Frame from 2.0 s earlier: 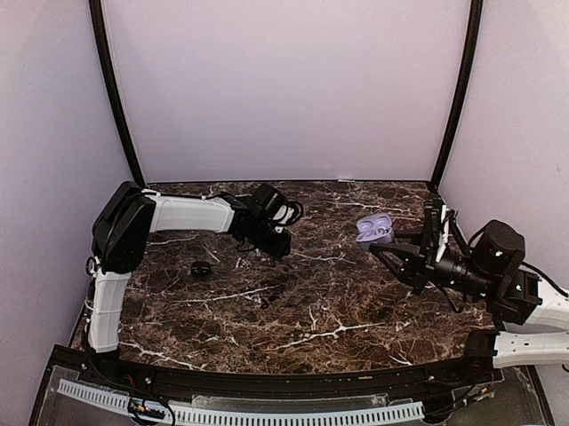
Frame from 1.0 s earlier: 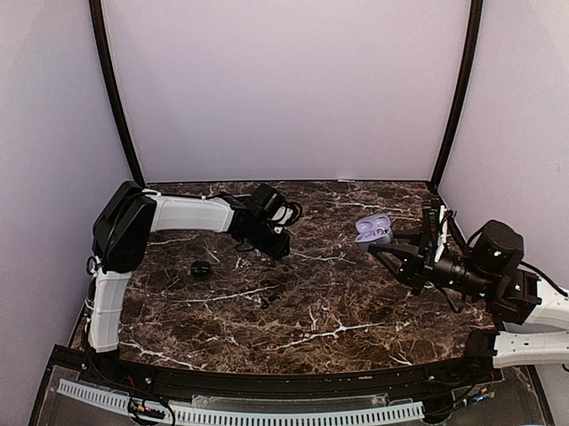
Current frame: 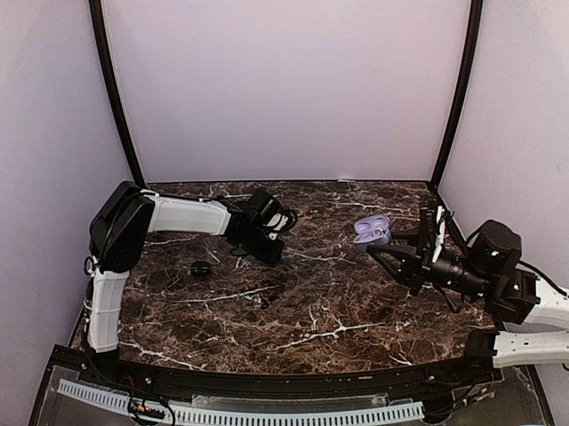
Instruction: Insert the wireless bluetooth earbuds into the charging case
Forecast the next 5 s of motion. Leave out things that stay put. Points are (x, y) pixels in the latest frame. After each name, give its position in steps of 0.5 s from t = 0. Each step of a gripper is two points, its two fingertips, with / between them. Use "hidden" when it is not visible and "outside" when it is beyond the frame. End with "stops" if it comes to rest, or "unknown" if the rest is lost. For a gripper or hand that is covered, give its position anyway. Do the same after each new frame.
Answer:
small shiny earbud: hidden hidden (261, 281) (261, 281) hidden (250, 271) (241, 264) (232, 263) (229, 263) hidden hidden
robot's left gripper: (276, 258)/(279, 259) (276, 282)/(278, 284) (254, 265)/(261, 276) (238, 261)/(256, 277) (235, 276)/(260, 295) (233, 269)/(260, 285) (208, 255)/(236, 267) (199, 256)/(223, 266) (236, 252)/(248, 255) (237, 263)/(249, 266) (216, 266)/(229, 270)

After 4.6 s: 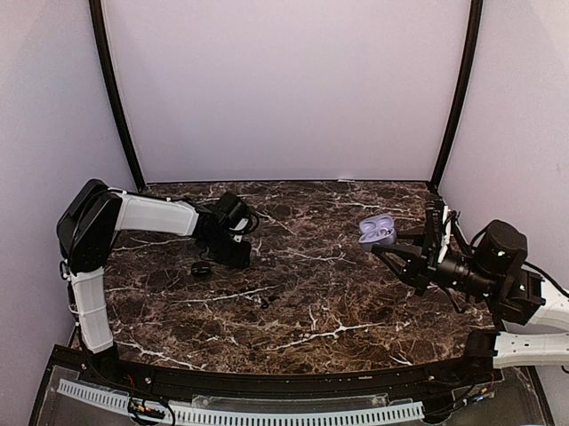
robot's left gripper: (235, 262)/(247, 265) (213, 266)/(227, 269) (204, 252)/(218, 254) (207, 253)/(225, 255) (213, 260)/(231, 262) (232, 260)/(247, 264) (233, 242)/(247, 250) (233, 260)/(239, 265) (236, 261)/(240, 265) (232, 264)/(236, 267) (232, 265)/(235, 267)

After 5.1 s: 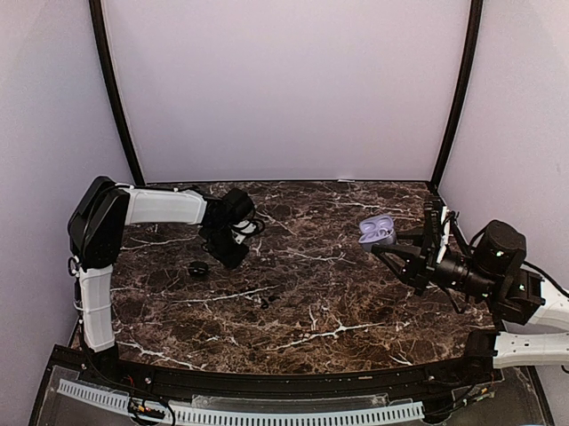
small shiny earbud: hidden hidden hidden hidden (221, 266) (221, 266) hidden hidden hidden hidden (310, 298)
robot's left gripper: (230, 265)/(234, 267) (223, 267)/(227, 270) (223, 269)/(226, 271) (225, 268)/(225, 268) (232, 259)/(232, 259) (227, 258)/(232, 260) (223, 266)/(227, 269) (223, 269)/(226, 271) (226, 269)/(226, 270) (254, 228)/(254, 228) (256, 178)/(257, 179)
robot's right gripper: (374, 246)/(379, 236) (374, 246)/(379, 236) (375, 245)/(380, 236) (375, 245)/(380, 236) (374, 246)/(378, 237) (372, 246)/(376, 237) (372, 245)/(377, 236) (374, 244)/(379, 235) (374, 246)/(379, 237) (369, 252)/(372, 241) (358, 237)/(363, 227)

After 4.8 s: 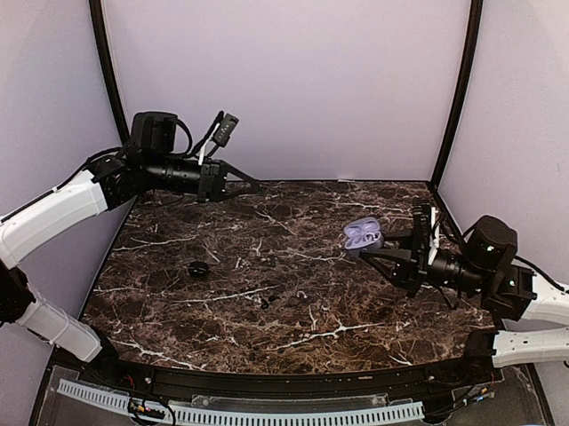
lavender charging case: (364, 235) (387, 208) (403, 206) (409, 207) (411, 208) (413, 207) (412, 209) (410, 211) (407, 212) stops
small shiny earbud: (301, 296) (324, 303) (327, 302) hidden hidden (316, 273) (315, 273) (314, 272) (314, 272) (319, 271) (323, 270)
robot's left gripper: (258, 188)/(258, 188) (264, 238)/(273, 244) (307, 290)/(321, 299) (323, 295)/(341, 304) (308, 293)/(327, 302) (271, 272)/(288, 278) (296, 259)/(307, 267) (299, 261)/(304, 266) (304, 267)/(308, 271) (312, 269)/(316, 273) (317, 272)/(318, 273)
robot's right gripper: (362, 251)/(365, 239) (381, 221)/(387, 213) (397, 217)/(405, 212) (401, 218)/(409, 213) (404, 219)/(411, 214) (406, 218)/(414, 213) (404, 221)/(412, 216) (403, 222)/(411, 217) (400, 223)/(408, 218) stops

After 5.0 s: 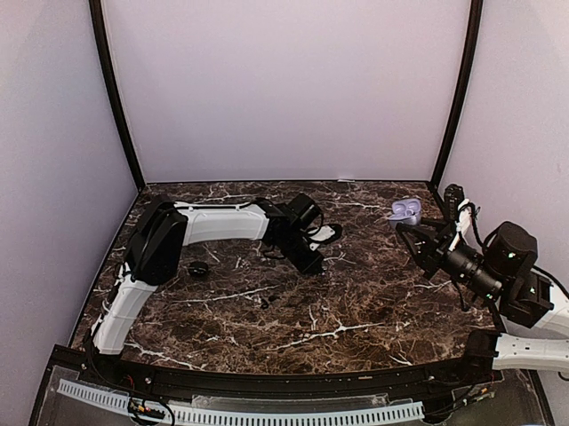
lavender charging case: (405, 213) (404, 213) (395, 215) (383, 215) (368, 216) (363, 217) (360, 217) (358, 219) (357, 221) (354, 224) (351, 226)
small shiny earbud: (324, 270) (322, 266) (317, 235) (307, 208) (310, 180) (325, 189) (337, 211) (343, 214) (342, 216) (341, 218) (340, 222)
robot's left gripper: (317, 272)/(318, 273) (316, 271)/(316, 271) (312, 237)/(312, 237) (300, 197)/(300, 197) (303, 181)/(303, 181) (324, 207)/(325, 207) (333, 220)/(333, 220) (336, 216)/(336, 216) (334, 220)/(334, 220) (334, 220)/(335, 220) (333, 225)/(334, 225)
robot's right gripper: (398, 225)/(406, 219) (398, 225)/(406, 220) (388, 227)/(396, 220) (375, 227)/(384, 217) (362, 227)/(371, 215) (356, 227)/(365, 215) (355, 227)/(364, 216) (354, 229)/(363, 218) (354, 229)/(362, 218) (351, 231)/(359, 221) (349, 234)/(356, 224)

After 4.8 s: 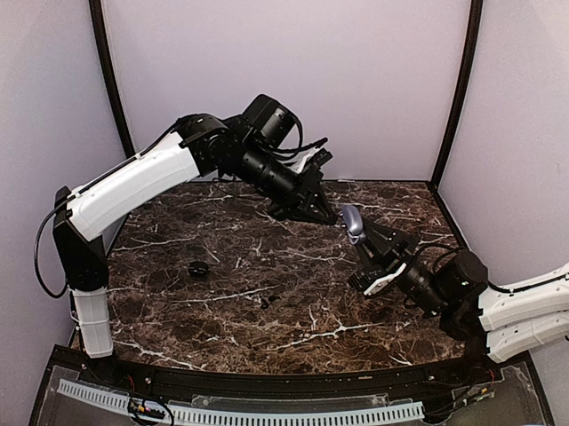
lavender charging case: (353, 224) (348, 228) (348, 230) (347, 232) (344, 232) (347, 229) (344, 227) (344, 225) (342, 225) (344, 224) (349, 220)
small shiny earbud: (341, 220) (339, 225) (337, 225) (335, 224) (333, 219) (330, 214) (332, 216) (332, 218) (333, 219) (333, 219) hidden
robot's left gripper: (334, 223)/(335, 223) (332, 227)/(332, 227) (330, 230)/(330, 230) (328, 225)/(328, 225) (327, 223)/(328, 222) (322, 218)/(323, 218) (326, 218)/(326, 218) (326, 221)/(326, 221) (328, 223)/(328, 223) (329, 223)/(330, 223) (339, 220)/(339, 220)
robot's right gripper: (350, 232)/(358, 222) (347, 236)/(354, 226) (345, 239)/(351, 229) (346, 241)/(353, 231) (347, 238)/(354, 228) (347, 238)/(353, 228) (344, 235)/(350, 225) (345, 231)/(352, 221) (344, 232)/(350, 222) (342, 233)/(347, 224) (344, 230)/(351, 221)

